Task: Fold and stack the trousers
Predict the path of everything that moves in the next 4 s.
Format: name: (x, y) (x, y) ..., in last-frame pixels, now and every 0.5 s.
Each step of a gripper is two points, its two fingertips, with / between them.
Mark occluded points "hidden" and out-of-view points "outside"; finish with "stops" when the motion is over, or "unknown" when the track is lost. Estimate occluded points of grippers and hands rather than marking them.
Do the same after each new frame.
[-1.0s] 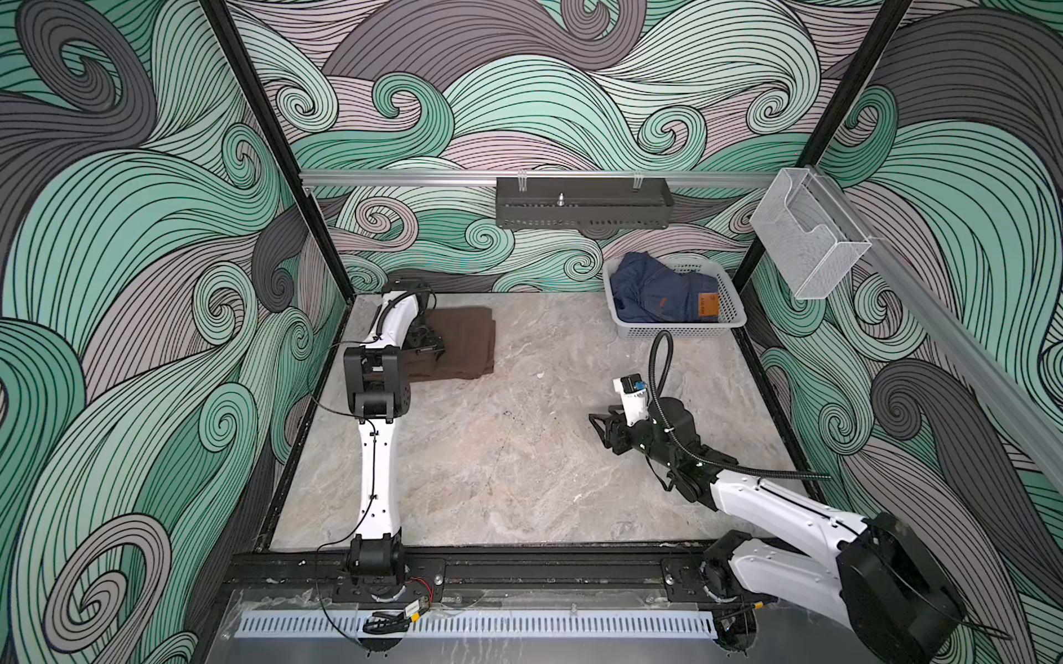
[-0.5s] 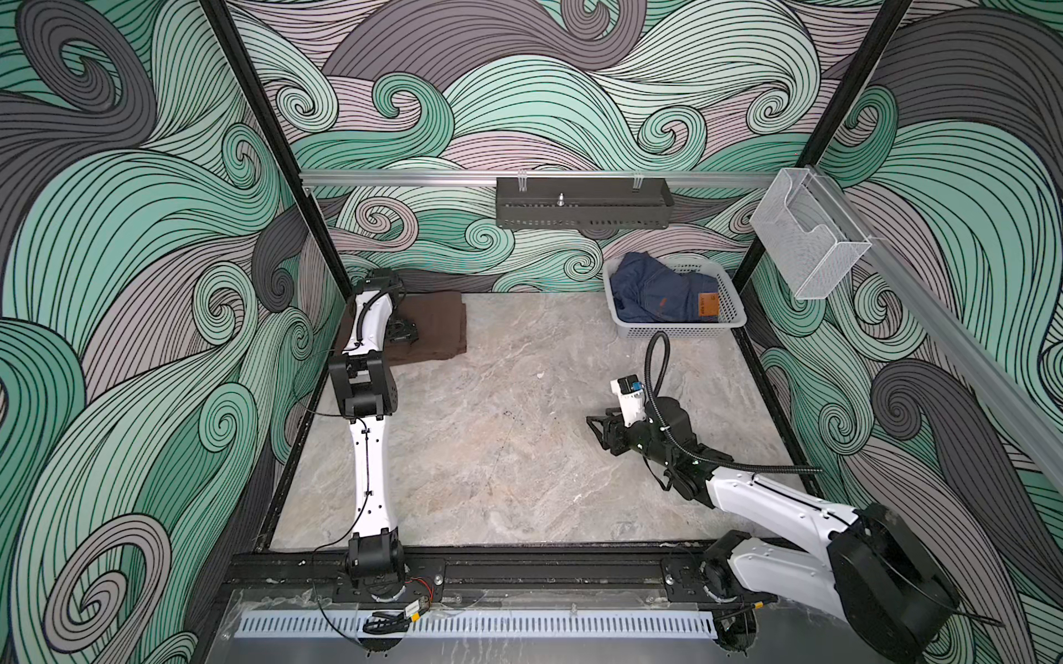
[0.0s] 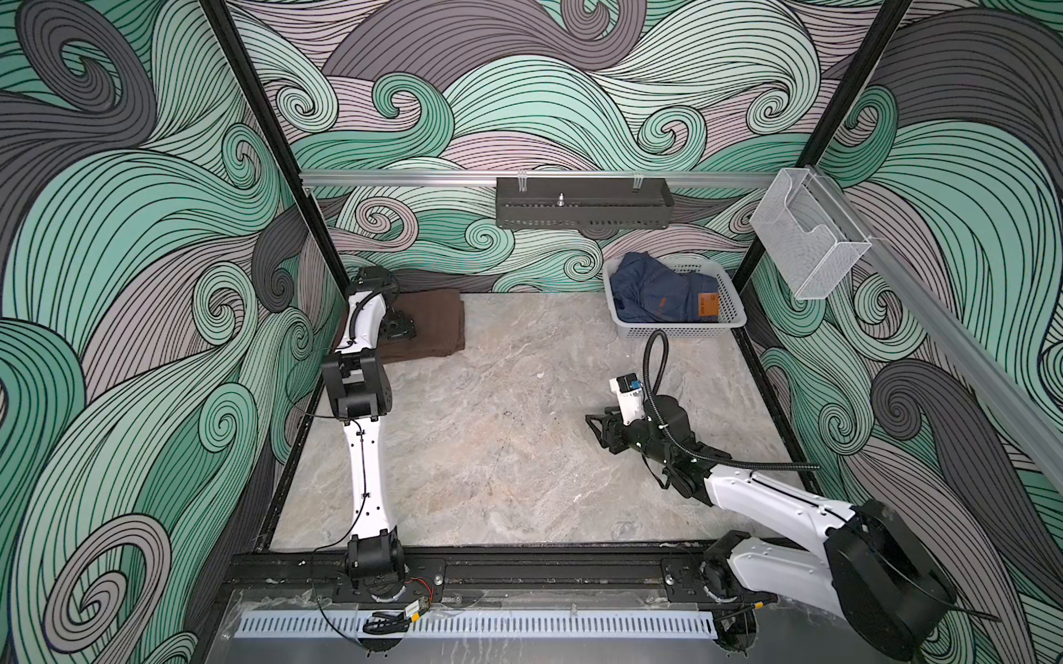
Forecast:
left gripper: (414, 327)/(409, 337) (406, 314)/(410, 331) (407, 365)/(416, 388) (396, 386)/(408, 407) (393, 397)/(403, 416) (399, 392)/(408, 412) (411, 384)/(419, 407) (424, 382)/(429, 407) (425, 382)/(430, 407)
right gripper: (585, 417)/(601, 445) (592, 411)/(607, 441) (613, 392)/(620, 424) (648, 376)/(643, 405) (665, 379)/(657, 405) stops

